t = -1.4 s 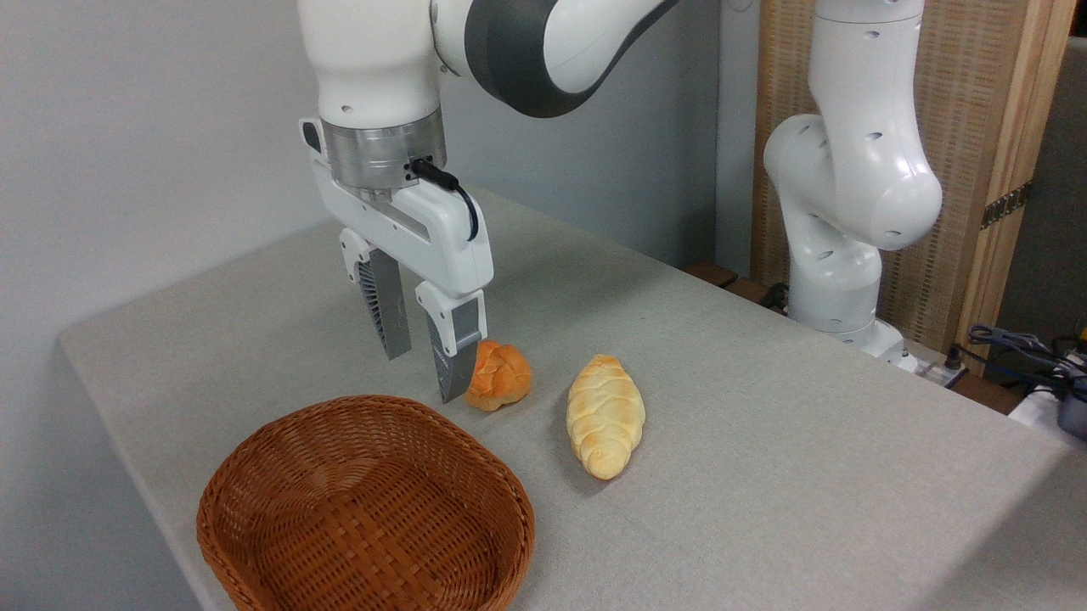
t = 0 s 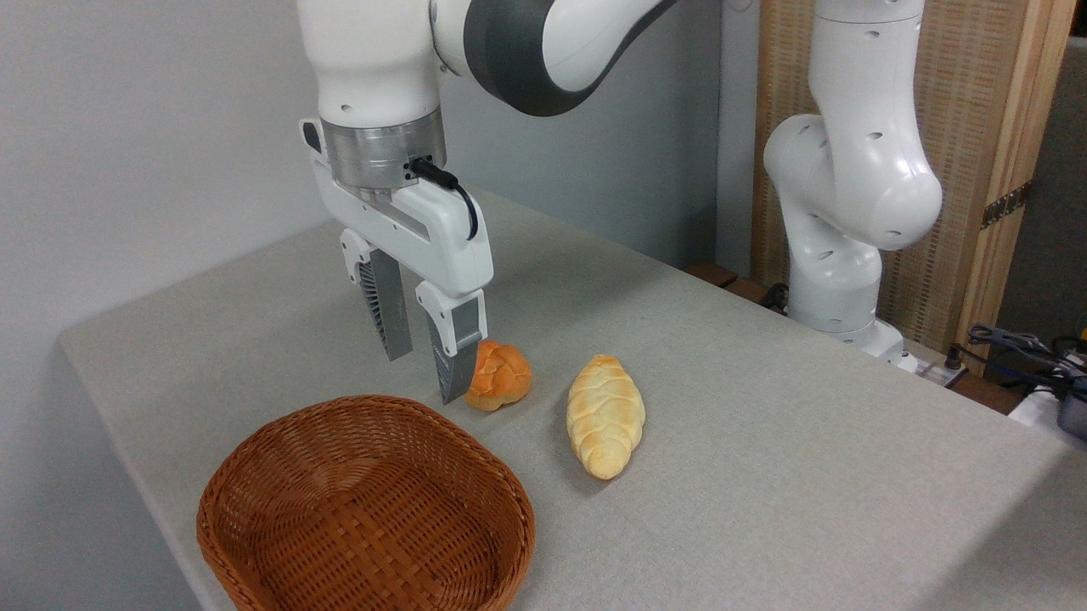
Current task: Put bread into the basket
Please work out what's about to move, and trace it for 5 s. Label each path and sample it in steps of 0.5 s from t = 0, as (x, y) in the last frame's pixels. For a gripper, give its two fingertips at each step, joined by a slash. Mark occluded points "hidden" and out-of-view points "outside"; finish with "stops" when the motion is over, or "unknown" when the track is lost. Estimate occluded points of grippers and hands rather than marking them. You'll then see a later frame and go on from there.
round orange bread roll: (494, 375) (494, 375) (494, 375) (494, 375) (492, 374) (490, 373) (485, 369) (454, 354) (413, 349) (396, 411) (379, 474)
robot gripper: (399, 355)/(453, 397) (426, 348)/(472, 390) (467, 344)/(503, 380) (477, 359)/(505, 393) (480, 367)/(504, 399) (484, 373)/(500, 393) (482, 370)/(493, 383) (448, 352)/(461, 365) (402, 336)/(422, 354) (375, 355)/(408, 384) (347, 373)/(394, 414)

